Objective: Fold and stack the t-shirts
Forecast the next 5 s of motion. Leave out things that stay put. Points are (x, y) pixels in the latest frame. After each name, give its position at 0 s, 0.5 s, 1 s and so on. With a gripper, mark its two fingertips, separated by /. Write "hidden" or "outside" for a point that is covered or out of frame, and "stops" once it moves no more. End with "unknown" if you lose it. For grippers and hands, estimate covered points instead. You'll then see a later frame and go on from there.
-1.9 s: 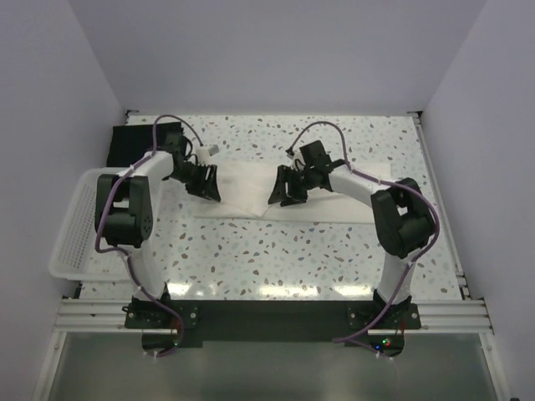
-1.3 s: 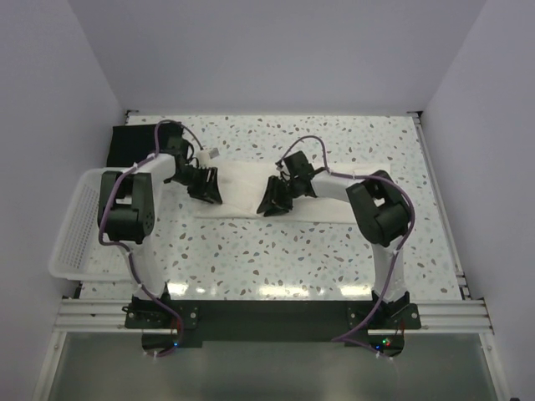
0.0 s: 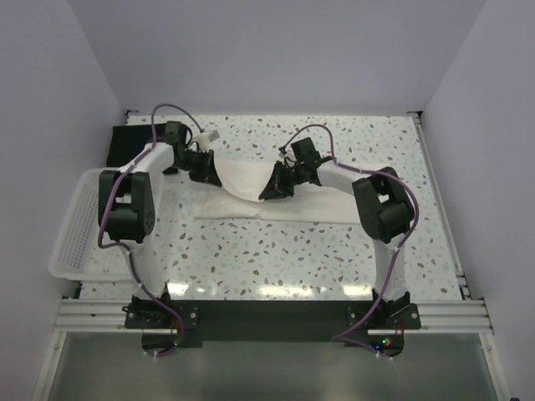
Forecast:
white t-shirt with black print: (293, 192) (293, 192) (293, 192) (293, 192) (293, 192) (293, 190) (294, 179) (294, 179) (291, 185) (289, 209) (298, 214)
robot's left gripper: (221, 185)/(221, 185) (226, 172)/(226, 172) (224, 180)/(224, 180) (217, 184)/(221, 184) (230, 174)/(234, 175) (232, 173)/(235, 174) (235, 130)/(246, 135) (224, 117)/(237, 123) (212, 147)/(226, 151) (232, 170)/(241, 174) (253, 156)/(259, 160)
robot's right gripper: (260, 198)/(261, 199) (266, 188)/(266, 188) (267, 194)/(267, 194) (268, 200)/(275, 204) (268, 188)/(272, 188) (277, 198)/(279, 198) (325, 173)/(329, 171) (350, 201)/(352, 199) (342, 225)/(343, 223) (299, 245)/(299, 241) (328, 227)/(329, 224)

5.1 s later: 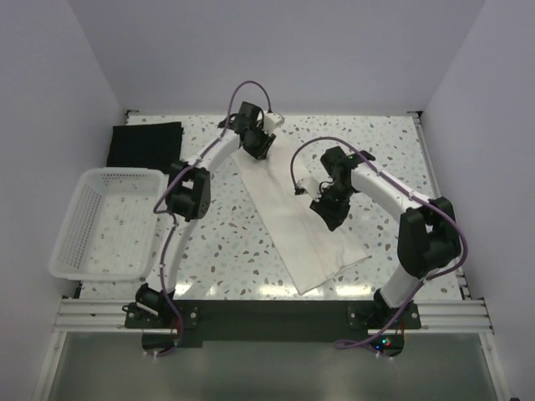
white t-shirt with black print: (299, 215) (304, 209) (299, 216) (294, 223) (292, 221) (291, 217) (290, 212) (289, 208) (286, 204) stops
robot's left gripper: (261, 153)/(267, 159) (256, 122)/(269, 131) (248, 137)/(257, 143) (253, 164)/(260, 167) (255, 166)/(259, 167) (251, 153)/(255, 154) (246, 145)/(251, 147) (259, 152)/(263, 154) (261, 163)/(265, 165) (260, 159)/(265, 160) (250, 139)/(266, 149)
robot's right gripper: (330, 230)/(331, 227) (337, 251)/(337, 250) (308, 272)/(308, 270) (297, 197)/(298, 197) (303, 180)/(303, 180) (300, 165)/(300, 165) (299, 162)/(301, 161) (302, 156)/(302, 156) (305, 170)/(305, 170) (306, 164)/(306, 164) (304, 150)/(320, 141)

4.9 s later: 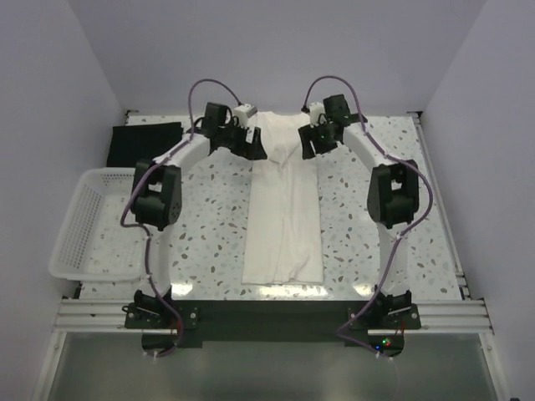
white t-shirt with black print: (284, 201) (284, 201) (284, 201) (284, 201) (284, 202) (283, 204) (283, 192) (282, 178) (280, 170) stops
robot's left gripper: (251, 149)/(267, 156) (242, 114)/(254, 145) (254, 256)/(248, 276) (258, 267)/(251, 284) (256, 272)/(252, 282) (253, 279)/(253, 279) (260, 237)/(260, 237) (260, 188)/(260, 188) (258, 163)/(258, 163) (259, 164)/(259, 164) (254, 149)/(254, 164)
robot's right gripper: (304, 157)/(317, 151) (313, 163)/(326, 134) (323, 280)/(318, 262) (321, 289)/(315, 276) (315, 284)/(313, 277) (314, 280)/(314, 279) (310, 246)/(310, 245) (306, 204)/(306, 204) (301, 182)/(301, 181) (303, 174)/(303, 174) (307, 178)/(308, 169)

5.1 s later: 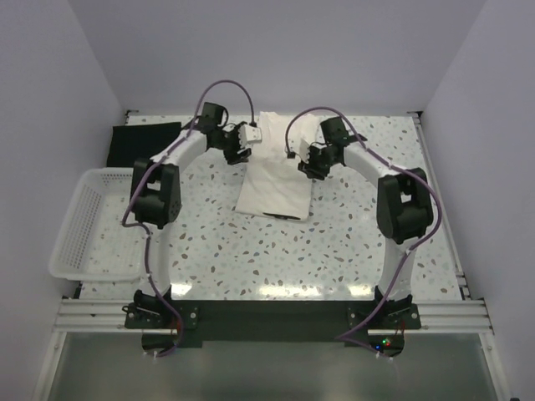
white t-shirt with black print: (280, 168) (280, 168) (278, 169) (277, 171) (276, 172) (276, 172) (276, 172) (276, 172) (276, 169) (277, 160) (284, 204)
robot's left gripper: (247, 145)/(249, 161) (251, 176)/(253, 181) (248, 216)/(250, 216) (247, 220)/(249, 220) (247, 222)/(249, 223) (243, 213)/(247, 218) (249, 217)/(249, 231) (249, 222)/(247, 229) (250, 206)/(250, 206) (251, 189)/(251, 189) (248, 239)/(248, 239)
robot's right gripper: (308, 177)/(309, 169) (287, 196)/(289, 193) (296, 215)/(298, 215) (312, 222)/(315, 218) (308, 226)/(309, 224) (313, 227)/(317, 220) (304, 238)/(302, 222) (304, 229)/(303, 224) (303, 212)/(302, 212) (308, 192)/(308, 192) (323, 235)/(323, 235)

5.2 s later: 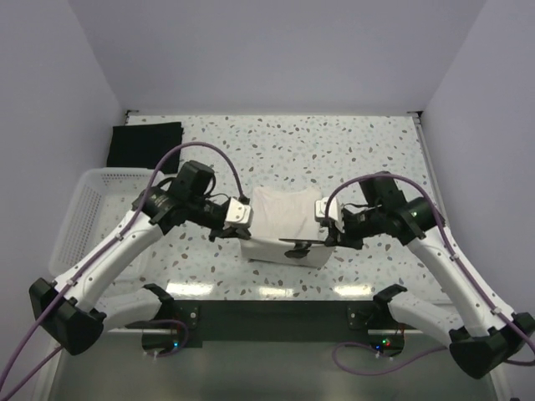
white t-shirt with black print: (287, 226) (284, 222) (281, 221) (283, 242) (285, 246) (285, 246) (286, 246) (286, 245) (287, 242) (288, 237) (288, 235)
robot's left gripper: (250, 237)/(250, 237) (257, 187)/(257, 187) (257, 184)/(257, 184) (254, 216)/(254, 216) (255, 201)/(255, 210) (281, 204)/(279, 214) (281, 218)/(281, 218) (284, 217)/(284, 217) (287, 207)/(287, 207) (288, 202)/(288, 202) (290, 195)/(290, 195)
robot's right gripper: (325, 243)/(325, 242) (318, 207)/(318, 207) (312, 199)/(312, 198) (312, 219)/(312, 219) (315, 219)/(316, 213) (305, 198)/(306, 198) (288, 201)/(289, 200) (275, 215)/(276, 215) (277, 220)/(277, 220) stops

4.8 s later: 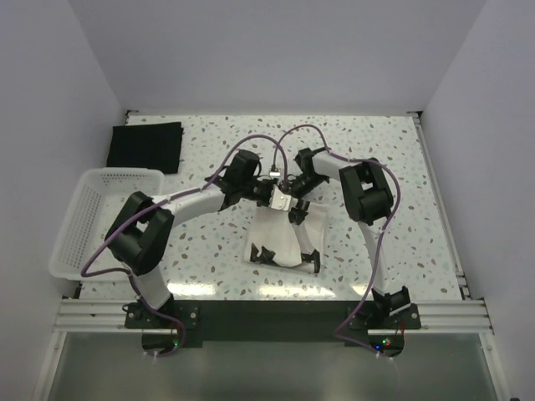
white t-shirt with black print: (288, 235) (288, 235) (288, 235) (288, 235) (288, 235) (288, 235) (290, 232) (295, 224) (297, 212) stops
robot's left gripper: (289, 198)/(289, 198) (291, 189)/(289, 198) (280, 185)/(279, 196) (263, 175)/(263, 188) (262, 187)/(263, 196) (263, 200)/(263, 202) (264, 199)/(264, 200) (265, 189)/(265, 189) (263, 176)/(266, 180) (277, 200)/(279, 203) (273, 226)/(275, 226)
robot's right gripper: (277, 221)/(277, 221) (276, 219)/(278, 219) (282, 207)/(287, 203) (307, 192)/(315, 182) (315, 212)/(322, 204) (315, 212)/(319, 207) (323, 204)/(323, 204) (331, 202)/(331, 202) (327, 183)/(333, 175) (307, 203)/(312, 201) (310, 235)/(314, 237)

